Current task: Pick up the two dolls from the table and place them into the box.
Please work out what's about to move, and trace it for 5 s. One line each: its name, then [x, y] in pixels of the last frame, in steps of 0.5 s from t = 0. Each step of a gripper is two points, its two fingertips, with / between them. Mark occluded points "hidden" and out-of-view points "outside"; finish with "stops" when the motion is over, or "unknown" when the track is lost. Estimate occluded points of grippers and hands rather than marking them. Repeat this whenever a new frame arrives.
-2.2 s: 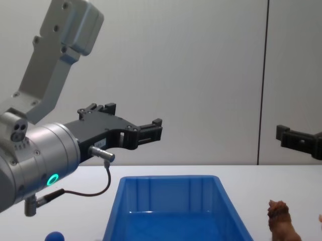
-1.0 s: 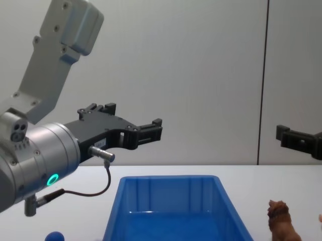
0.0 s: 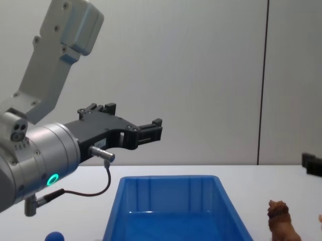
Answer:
pink toy pig: [321, 220] [321, 220] [321, 220] [319, 217] [306, 198] [294, 180] [264, 168] [202, 192] [146, 227] [137, 229] [137, 229]
right gripper: [306, 161]/[321, 153] outside outside outside outside outside [253, 171]/[272, 165] [200, 168]/[224, 161] [187, 173]/[226, 162] [211, 188]/[255, 177] [243, 207]/[290, 196]

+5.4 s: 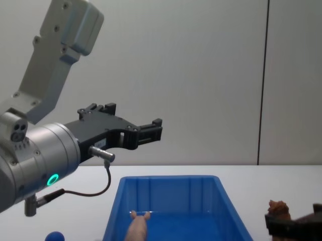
brown toy lion: [283, 225] [287, 220] [291, 214] [290, 202] [264, 163] [220, 152] [192, 192] [170, 224] stops
left gripper: [111, 109]/[158, 128] [111, 109]/[158, 128] [111, 109]/[158, 128] [111, 109]/[158, 128] [111, 109]/[158, 128] [111, 109]/[158, 128] [111, 109]/[158, 128] [110, 110]/[157, 128] [107, 113]/[153, 132] [103, 117]/[149, 136] [85, 138]/[132, 155]
right gripper: [269, 222]/[317, 211] [277, 227]/[313, 219] [285, 232]/[309, 227] [287, 228]/[301, 225] [260, 189]/[275, 185] [219, 169]/[236, 164] [201, 163]/[232, 156] [192, 158]/[234, 149] [217, 157]/[262, 148] [243, 156]/[289, 148] [254, 155]/[302, 148]

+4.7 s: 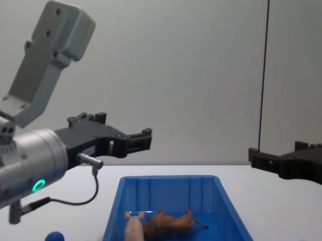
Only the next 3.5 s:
blue rounded toy: [54, 240] [54, 240] [54, 240] [54, 240] [54, 240] [59, 224] [74, 195] [110, 160]
left gripper: [101, 118]/[148, 137] [75, 150]/[122, 167] [48, 182]/[96, 196] [37, 212]/[81, 224] [42, 232]/[73, 238] [51, 218]/[73, 221] [68, 183]/[87, 186] [104, 149]/[121, 152]

